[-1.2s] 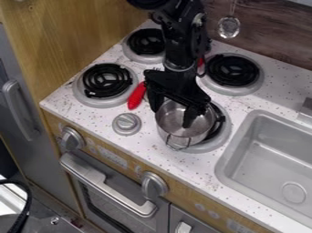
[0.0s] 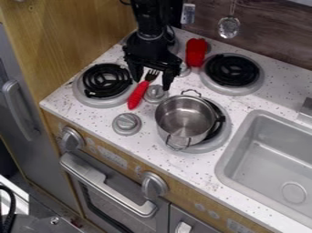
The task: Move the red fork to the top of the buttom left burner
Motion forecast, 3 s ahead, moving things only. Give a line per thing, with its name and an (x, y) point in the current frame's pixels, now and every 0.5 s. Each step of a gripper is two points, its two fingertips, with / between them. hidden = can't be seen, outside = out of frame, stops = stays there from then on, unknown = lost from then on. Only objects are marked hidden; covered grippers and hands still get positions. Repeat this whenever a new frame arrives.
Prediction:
red-handled fork: (142, 89) (142, 89) (142, 89) (142, 89) (141, 89) (131, 76) (121, 62)
black robot gripper: (137, 82)/(166, 90) (128, 90)/(156, 99) (120, 99)/(146, 109) (124, 100)/(144, 108) (128, 100)/(141, 107) (118, 88)/(133, 94) (108, 76)/(125, 81)

